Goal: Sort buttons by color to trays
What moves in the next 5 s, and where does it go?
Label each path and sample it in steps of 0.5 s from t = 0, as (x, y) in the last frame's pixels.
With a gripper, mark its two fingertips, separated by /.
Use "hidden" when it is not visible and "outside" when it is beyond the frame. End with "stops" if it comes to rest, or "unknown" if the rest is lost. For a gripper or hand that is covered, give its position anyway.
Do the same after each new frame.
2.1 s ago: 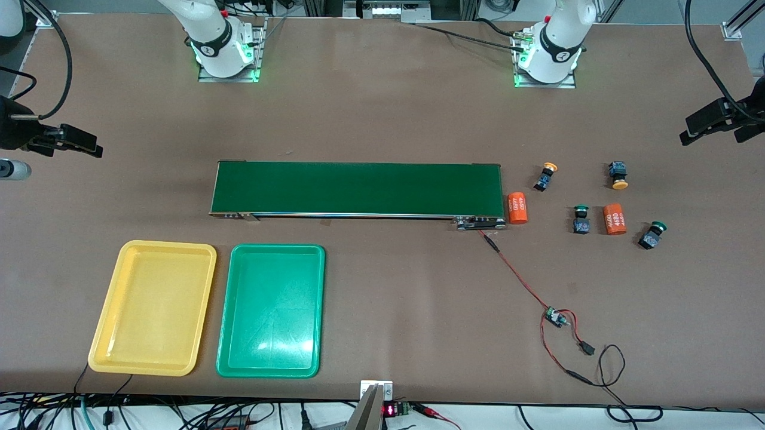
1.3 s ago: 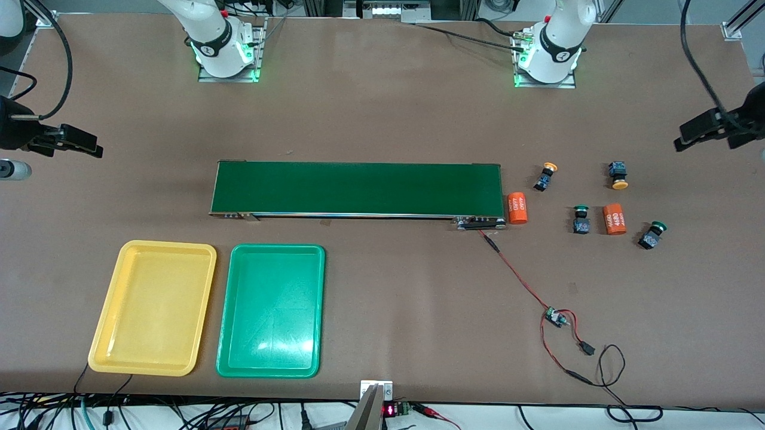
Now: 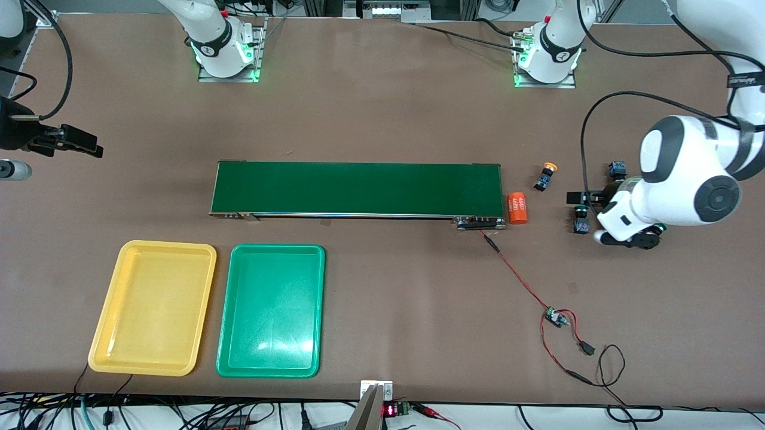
orange cylinder: (518, 208) (518, 208) (518, 208) (518, 208) (518, 208) (518, 208) (518, 208) (523, 208) (526, 204) (525, 195) (493, 186)
robot's left gripper: (568, 198)/(602, 200) (550, 198)/(582, 200) (544, 200)/(575, 201) (529, 206)/(559, 207) (515, 207)/(544, 209) (507, 206)/(535, 208) (508, 207)/(534, 209) (513, 208)/(535, 210) (517, 211)/(531, 212) (519, 183)/(533, 193) (491, 167)/(499, 183)

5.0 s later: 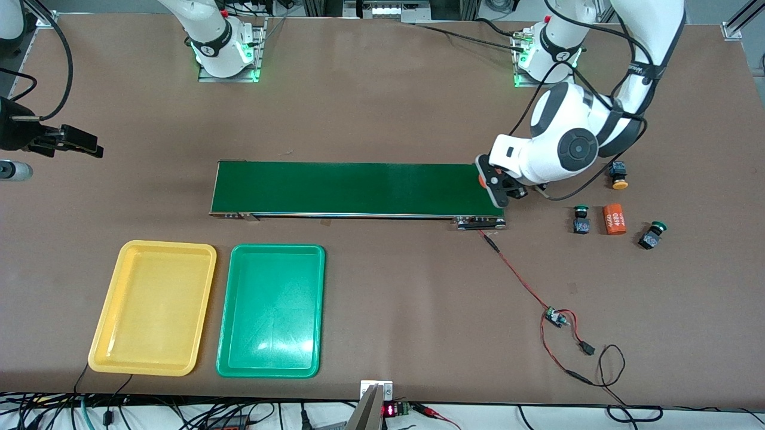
orange cylinder: (490, 185) (488, 191) (479, 189) (475, 185) (471, 184) (466, 187) (460, 188) (453, 188) (446, 188) (439, 188) (433, 188)
robot's left gripper: (489, 169)/(496, 185) (487, 185)/(488, 202) (482, 182)/(482, 199) (480, 177)/(480, 194) (477, 172)/(477, 193) (495, 161)/(498, 194) (544, 179)/(557, 211) (566, 187)/(591, 210) (572, 200)/(601, 210) (582, 221)/(612, 227) (575, 223)/(603, 228)

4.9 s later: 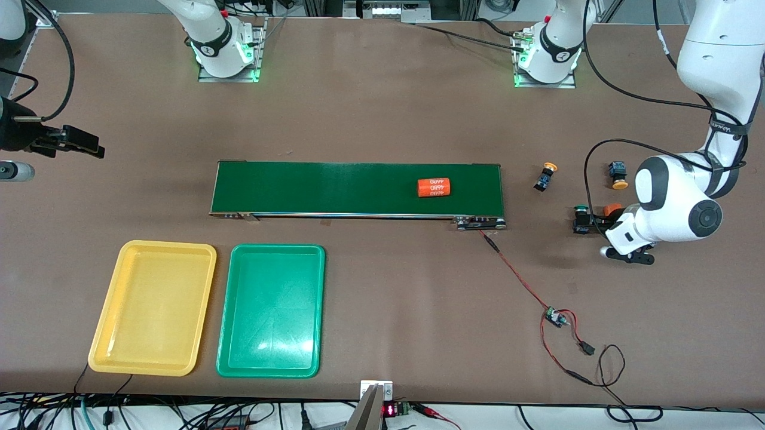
orange cylinder: (434, 188) (427, 188) (419, 188) (413, 188) (404, 187) (397, 186) (390, 186) (382, 186) (374, 186) (367, 186) (360, 186)
green push button: (581, 220) (581, 220) (578, 218) (569, 215) (535, 203) (493, 186) (477, 184) (472, 186) (471, 188) (469, 188) (462, 187)
robot's left gripper: (577, 223)/(605, 228) (569, 221)/(596, 225) (567, 219)/(583, 221) (563, 212)/(575, 215) (526, 199)/(539, 203) (489, 184)/(502, 187) (475, 183)/(489, 186) (472, 186)/(485, 188) (469, 186)/(486, 190) (485, 196)/(516, 204) (520, 199)/(550, 209)

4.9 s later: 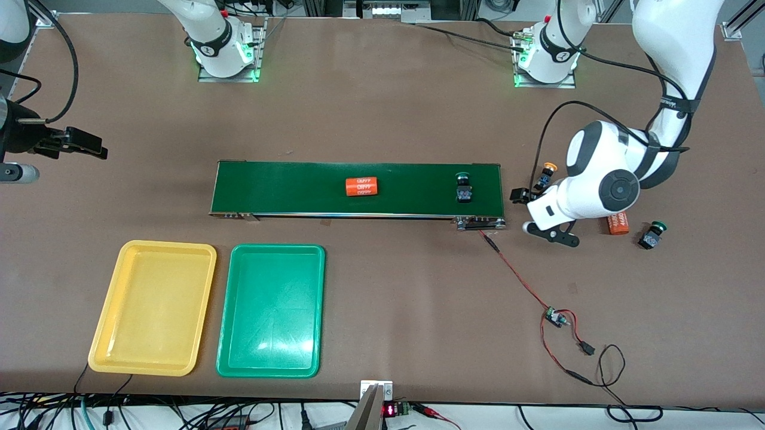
orange cylinder: (361, 186) (354, 186) (347, 186) (339, 186) (332, 186) (325, 186) (318, 186) (311, 185) (305, 185) (297, 185) (290, 185)
green push button: (464, 188) (456, 187) (448, 186) (441, 186) (434, 186) (427, 186) (421, 186) (414, 186) (407, 186) (400, 186) (393, 186)
robot's left gripper: (515, 200)/(546, 210) (534, 194)/(563, 204) (526, 180)/(555, 191) (525, 175)/(552, 187) (525, 171)/(550, 185) (529, 172)/(547, 182) (531, 175)/(544, 183) (536, 179)/(545, 185) (525, 175)/(535, 180) (498, 172)/(509, 177) (473, 181)/(484, 185)
robot's right gripper: (60, 154)/(104, 155) (60, 154)/(104, 155) (60, 154)/(104, 155) (60, 154)/(104, 155) (60, 154)/(104, 155) (60, 154)/(104, 154) (72, 152)/(114, 151) (84, 153)/(124, 152) (134, 163)/(171, 161) (209, 140)/(247, 141) (236, 153)/(272, 156)

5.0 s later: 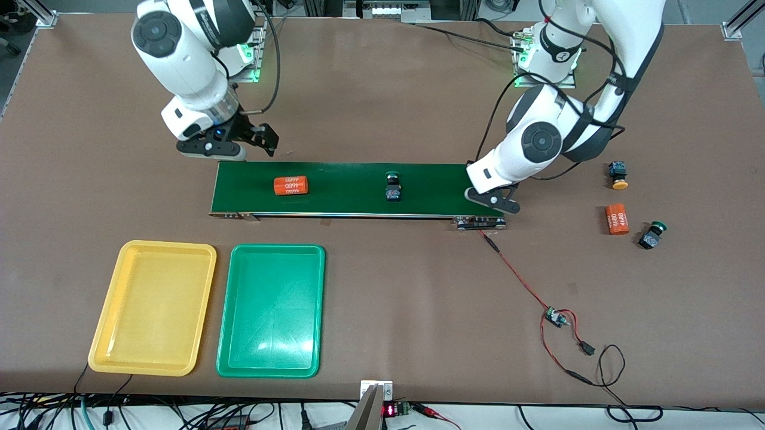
orange cylinder: (290, 185) (283, 185) (277, 185) (270, 185) (264, 185) (257, 185) (250, 185) (243, 184) (236, 184) (230, 184) (222, 184)
green push button: (393, 186) (386, 186) (379, 186) (372, 186) (366, 186) (359, 186) (352, 186) (345, 186) (339, 186) (334, 186) (326, 187)
yellow push button: hidden hidden hidden (462, 182) (455, 182) (449, 182) (443, 181) (435, 180) (429, 180) (422, 180) (415, 180)
orange cylinder: (617, 219) (617, 219) (617, 219) (617, 219) (617, 219) (617, 219) (617, 219) (617, 219) (597, 215) (572, 211) (543, 205)
robot's left gripper: (475, 180)/(486, 184) (468, 185)/(479, 189) (467, 191)/(495, 200) (532, 201)/(563, 210) (578, 207)/(607, 212) (599, 210)/(628, 211) (604, 217)/(633, 218) (603, 217)/(628, 220) (605, 219)/(620, 222) (581, 203)/(596, 211) (527, 183)/(538, 197)
robot's right gripper: (235, 152)/(270, 155) (253, 162)/(288, 164) (264, 164)/(297, 166) (274, 169)/(307, 170) (280, 170)/(313, 171) (286, 170)/(319, 171) (293, 171)/(325, 172) (296, 171)/(327, 172) stops

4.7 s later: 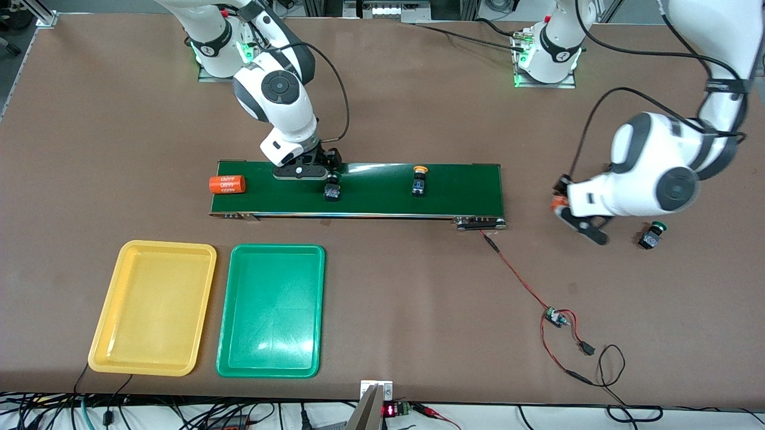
orange cylinder: (227, 184) (219, 184) (211, 184) (192, 196) (179, 204) stops
green push button: (332, 186) (323, 187) (314, 187) (304, 187) (290, 192) (272, 207) (256, 230) (253, 265) (263, 285) stops
yellow push button: (420, 180) (412, 180) (404, 180) (397, 180) (389, 180) (382, 180) (375, 180) (368, 180) (360, 180) (353, 180) (347, 180)
orange cylinder: (563, 209) (530, 203) (498, 197) (485, 191) (478, 187) (474, 184) (469, 182) (461, 182) (453, 184) (446, 185) (440, 185)
robot's left gripper: (556, 193)/(571, 203) (521, 182)/(529, 198) (493, 187)/(496, 204) (487, 183)/(488, 200) (481, 177)/(482, 193) (479, 172)/(479, 194) (495, 176)/(499, 210) (580, 187)/(596, 220) (622, 196)/(647, 221) (651, 216)/(678, 238) (640, 226)/(660, 249)
robot's right gripper: (299, 172)/(331, 172) (295, 176)/(327, 177) (289, 182)/(321, 183) (285, 185)/(316, 187) (290, 190)/(306, 191) (274, 203)/(288, 203) (249, 233)/(265, 233) (240, 279)/(255, 278) (255, 289)/(271, 287) (244, 285)/(278, 279) (229, 254)/(265, 252)

